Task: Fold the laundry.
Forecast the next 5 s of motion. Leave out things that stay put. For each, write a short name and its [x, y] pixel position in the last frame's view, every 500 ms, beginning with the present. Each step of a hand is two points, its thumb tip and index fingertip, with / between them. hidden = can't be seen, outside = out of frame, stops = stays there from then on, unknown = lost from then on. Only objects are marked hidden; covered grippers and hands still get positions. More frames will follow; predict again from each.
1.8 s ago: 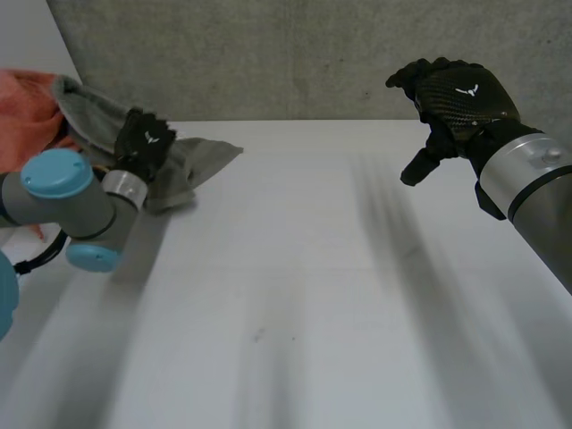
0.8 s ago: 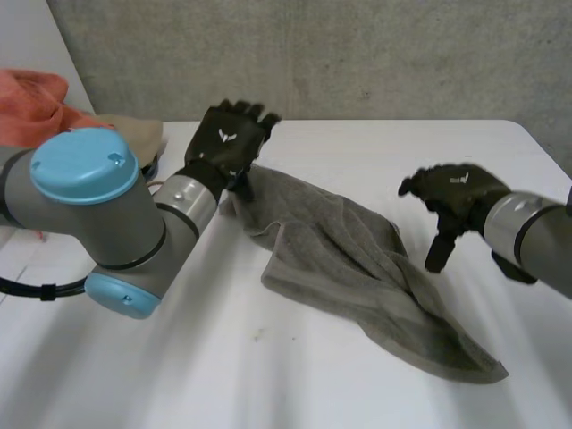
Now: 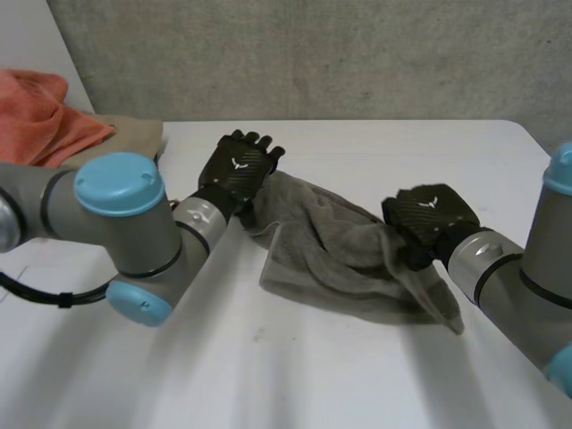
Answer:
grey towel: [341, 255] [308, 279] [311, 161] [313, 218] [316, 264] [318, 261] [297, 245] [277, 229] [274, 248] [274, 255] [264, 247]
left robot hand: [249, 224]/[282, 151] [313, 219]/[331, 189] [248, 112]/[259, 76] [245, 172]/[271, 120] [248, 226]/[285, 169] [270, 256]/[295, 224] [244, 269]/[262, 237] [217, 282]/[229, 250] [197, 289]/[213, 252] [205, 321]/[224, 277] [200, 271]/[215, 238]
right robot hand: [408, 261]/[389, 223] [338, 279]/[314, 237] [393, 112]/[380, 76] [393, 220]/[368, 182] [395, 306]/[361, 265] [404, 299]/[371, 259] [406, 285]/[375, 244] [408, 271]/[379, 229] [406, 277]/[379, 231] [405, 281]/[379, 233] [404, 273]/[377, 210]

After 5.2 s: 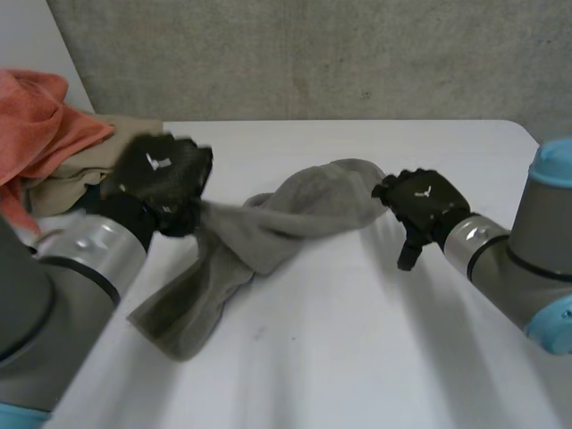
grey towel: [257, 243] [222, 226] [264, 235] [307, 226] [314, 192] [320, 187] [324, 201] [329, 214] [331, 237] [331, 275] [334, 251]
left robot hand: [190, 225]/[201, 201] [163, 160]/[177, 126] [149, 167]/[163, 138] [164, 192]/[174, 167] [191, 195]/[198, 170] [198, 211]/[205, 185] [191, 234]/[199, 206] [183, 258]/[193, 228] [159, 277]/[177, 242] [170, 298]/[187, 272] [214, 221]/[230, 191]
right robot hand: [403, 266]/[374, 194] [355, 232]/[342, 188] [413, 199]/[393, 165] [455, 190]/[429, 157] [440, 197]/[417, 166] [442, 215]/[423, 184] [456, 239]/[441, 209] [471, 263]/[459, 233] [489, 293]/[469, 261] [507, 302]/[484, 270] [479, 227]/[451, 179]

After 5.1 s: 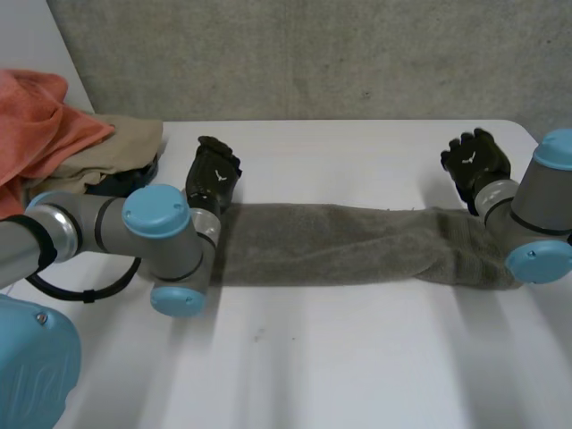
grey towel: [334, 246] [334, 246] [360, 250] [357, 256] [324, 261] [306, 267] [336, 279] [304, 287] [303, 287] [300, 288] [296, 288]
left robot hand: [223, 206]/[239, 174] [211, 236]/[231, 183] [198, 251]/[222, 179] [208, 254]/[235, 179] [232, 258]/[261, 181] [248, 263]/[278, 184] [228, 260]/[256, 177] [226, 245]/[244, 155] [292, 299]/[315, 215] [265, 289]/[294, 208] [274, 260]/[317, 172]
right robot hand: [474, 212]/[444, 161] [486, 252]/[473, 208] [532, 250]/[517, 218] [517, 245]/[499, 213] [444, 269]/[427, 237] [400, 290]/[383, 257] [421, 305]/[393, 265] [298, 318]/[250, 263] [353, 282]/[332, 208] [347, 292]/[324, 218] [344, 313]/[325, 235]

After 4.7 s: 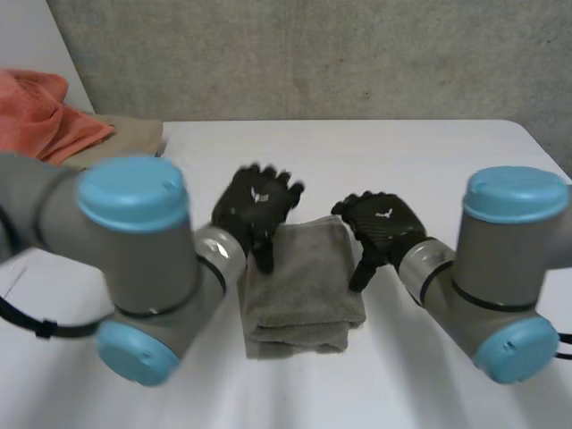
grey towel: [300, 289] [293, 287] [290, 277] [375, 219] [456, 184] [495, 186] [534, 188] stops
orange towel: [38, 136] [38, 136] [38, 136] [38, 136] [38, 136] [38, 136] [38, 136] [38, 136] [39, 127] [326, 255] [349, 302]
left robot hand: [266, 271]/[300, 187] [279, 252]/[328, 163] [283, 247]/[338, 157] [282, 247]/[336, 156] [276, 242]/[329, 150] [266, 236]/[317, 144] [256, 231]/[305, 137] [85, 153]/[98, 78] [59, 112]/[63, 85] [342, 264]/[376, 189] [256, 247]/[286, 156]
right robot hand: [355, 287]/[333, 211] [337, 331]/[320, 252] [327, 313]/[316, 256] [405, 232]/[403, 194] outside outside outside [399, 230]/[366, 148] [401, 282]/[365, 204] [445, 240]/[421, 169] [442, 278]/[407, 200]

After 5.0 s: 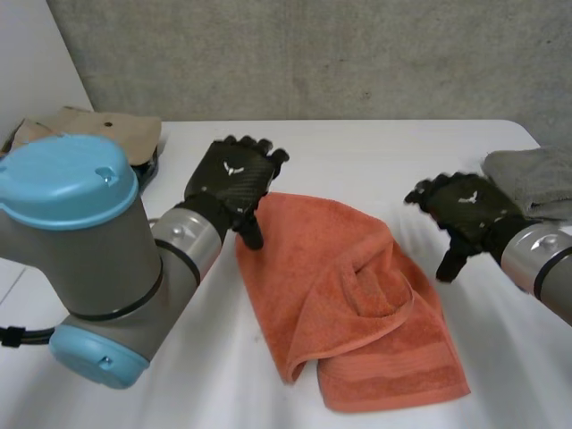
orange towel: [349, 302] [349, 302] [350, 300] [350, 301] [349, 302] [338, 290] [317, 270] [325, 273] [331, 178] [318, 173] [308, 227]
left robot hand: [256, 247]/[286, 156] [278, 330]/[301, 251] [276, 294]/[288, 233] [264, 278]/[278, 214] [275, 326]/[288, 273] [258, 284]/[266, 254] [210, 173]/[219, 144] [202, 188]/[214, 159] [188, 96]/[198, 74] [193, 150]/[208, 117] [190, 268]/[209, 214]
right robot hand: [442, 278]/[407, 200] [444, 303]/[404, 226] [443, 293]/[407, 218] [435, 289]/[404, 216] [430, 306]/[400, 234] [428, 307]/[401, 234] [408, 312]/[383, 243] [412, 295]/[389, 252] [453, 130]/[439, 99] [439, 173]/[418, 137] [415, 296]/[386, 255]

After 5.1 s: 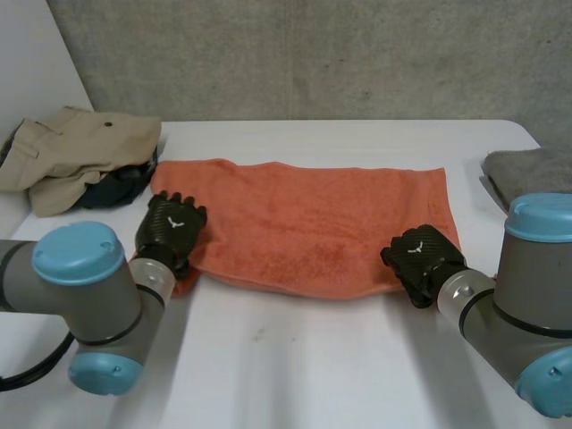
orange towel: [308, 229] [300, 231] [300, 231] [302, 229] [306, 230] [307, 230] [309, 241] [311, 255] [313, 265] [315, 256] [316, 248]
left robot hand: [184, 274]/[204, 217] [132, 283]/[160, 216] [140, 293]/[166, 233] [145, 277]/[164, 232] [136, 253]/[153, 223] [131, 253]/[146, 227] [121, 264]/[139, 234] [109, 275]/[132, 242] [105, 281]/[131, 243] [128, 270]/[152, 220] [152, 259]/[173, 197]
right robot hand: [416, 302]/[386, 259] [445, 275]/[421, 237] [444, 280]/[419, 239] [444, 283]/[418, 241] [448, 300]/[422, 240] [466, 312]/[452, 266] [484, 299]/[467, 260] [502, 279]/[476, 244] [515, 264]/[484, 231] [508, 265]/[484, 233] [502, 266]/[484, 235]

